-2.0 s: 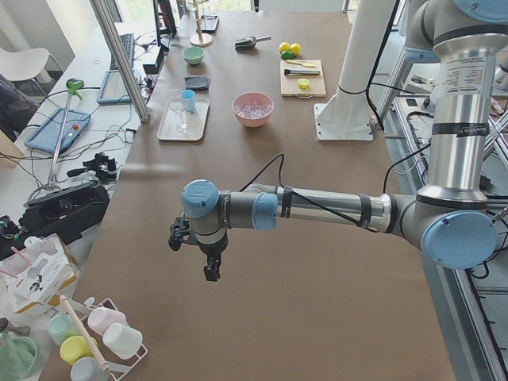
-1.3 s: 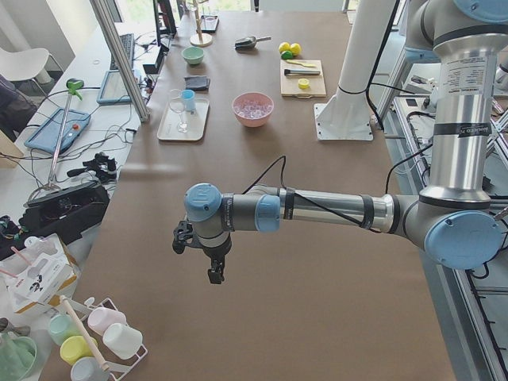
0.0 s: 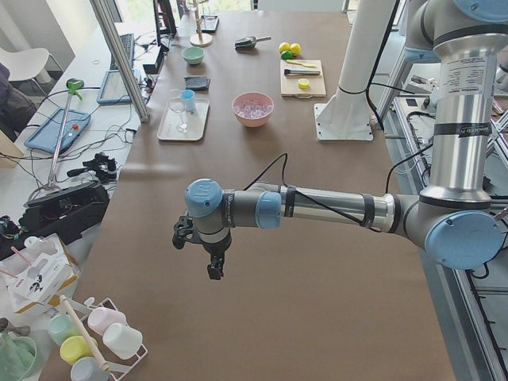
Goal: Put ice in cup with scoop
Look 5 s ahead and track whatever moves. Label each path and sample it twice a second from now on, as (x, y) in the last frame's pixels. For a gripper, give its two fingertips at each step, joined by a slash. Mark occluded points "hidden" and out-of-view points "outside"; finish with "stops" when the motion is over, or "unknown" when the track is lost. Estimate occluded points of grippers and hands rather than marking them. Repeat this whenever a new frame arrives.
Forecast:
robot's left gripper: (220, 275)/(226, 247) (217, 259)/(225, 233) (216, 219)/(228, 196) (226, 177)/(242, 161) (230, 160)/(249, 148) (235, 144)/(255, 137) (241, 141)/(261, 136) (244, 138)/(264, 137) (250, 137)/(269, 138) (249, 136)/(267, 138) (247, 134)/(265, 135)
robot's right gripper: (256, 9)/(257, 3) (256, 11)/(257, 4) (258, 15)/(259, 8) (260, 20)/(261, 13) (262, 26)/(262, 19) (261, 34)/(262, 27) (262, 40)/(262, 32) (265, 43)/(265, 35) (266, 45)/(266, 38) stops

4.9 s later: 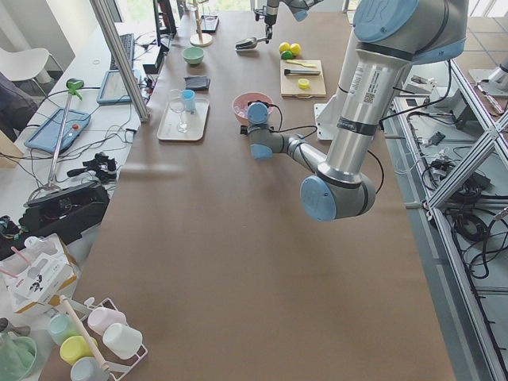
metal scoop: (249, 43) (245, 37) (241, 33) (239, 33) (241, 46) (243, 57) (248, 66) (251, 73) (252, 79) (253, 84) (254, 91)
robot's right gripper: (267, 44)/(266, 42) (265, 37)/(264, 36) (260, 30)/(258, 29) (258, 30)/(256, 29) (255, 39)/(252, 38) (256, 45)/(253, 44) (261, 50)/(257, 49) (261, 54)/(257, 53) (260, 59)/(256, 58) (261, 62)/(258, 62) (263, 72)/(259, 71)

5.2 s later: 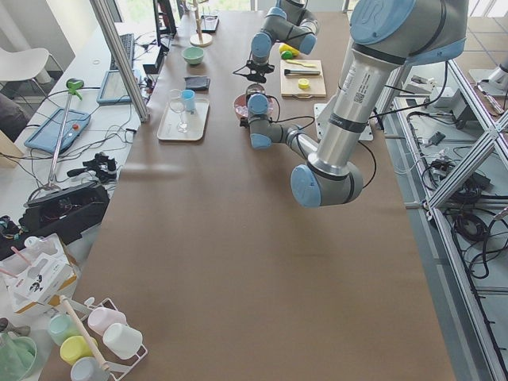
metal scoop: (255, 93) (254, 94) (253, 96) (251, 97) (249, 96) (249, 94) (248, 91) (247, 88) (246, 84) (237, 78) (226, 73)
clear ice cubes: (252, 109) (249, 106) (246, 104) (244, 103) (242, 101) (243, 99) (243, 97) (243, 94) (242, 88) (233, 82) (222, 77)
robot's right gripper: (263, 73)/(259, 72) (262, 76)/(259, 75) (261, 81)/(258, 80) (261, 83)/(257, 82) (259, 83)/(256, 83) (259, 81)/(255, 80) (259, 78)/(255, 77) (260, 78)/(257, 77) (260, 74)/(257, 73) (257, 72)/(254, 71) (249, 67)/(246, 66)

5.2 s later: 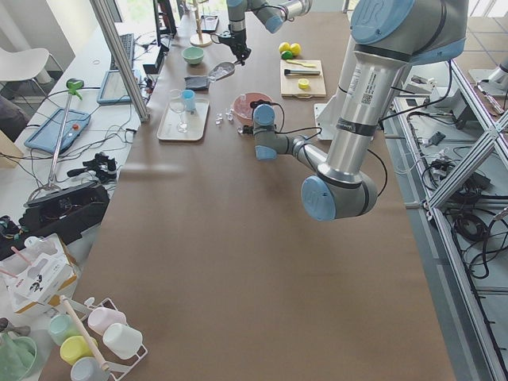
metal scoop: (222, 71) (209, 72) (197, 74) (196, 76) (196, 76) (195, 75) (196, 75) (197, 74) (198, 73) (200, 72) (210, 58)
clear ice cubes: (217, 75) (204, 76) (193, 78) (192, 81) (191, 81) (191, 81) (191, 83) (191, 86) (190, 93) (188, 99) (188, 101)
robot's left gripper: (249, 133)/(267, 133) (239, 139)/(259, 138) (231, 145)/(251, 142) (216, 154)/(237, 147) (206, 170)/(226, 156) (200, 196)/(215, 173) (200, 204)/(211, 177) (203, 256)/(209, 228) (211, 295)/(213, 266) (207, 296)/(211, 267) (207, 291)/(211, 263)
robot's right gripper: (243, 65)/(240, 64) (226, 63)/(223, 62) (220, 65)/(217, 64) (217, 64)/(214, 63) (216, 61)/(213, 60) (215, 58)/(212, 57) (215, 56)/(212, 55) (216, 55)/(213, 54) (217, 53)/(213, 51) (217, 52)/(213, 51) (223, 42)/(220, 40)

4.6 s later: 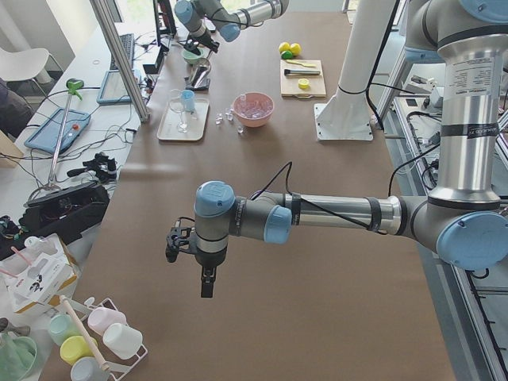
metal scoop: (200, 71) (214, 52) (229, 32) (236, 26) (240, 29) (243, 32) (245, 33) (245, 34) (246, 36) stops
robot's left gripper: (207, 295)/(210, 266) (207, 290)/(211, 262) (207, 289)/(211, 261) (207, 289)/(212, 262) (207, 287)/(211, 260) (206, 283)/(211, 256) stops
robot's right gripper: (218, 51)/(215, 50) (229, 36)/(227, 35) (252, 24)/(250, 22) (265, 28)/(264, 26) (269, 32)/(269, 30) (264, 34)/(264, 33) (264, 35)/(264, 33) (264, 36)/(264, 34) (264, 37)/(264, 35) (264, 37)/(264, 33) (262, 30)/(262, 23)

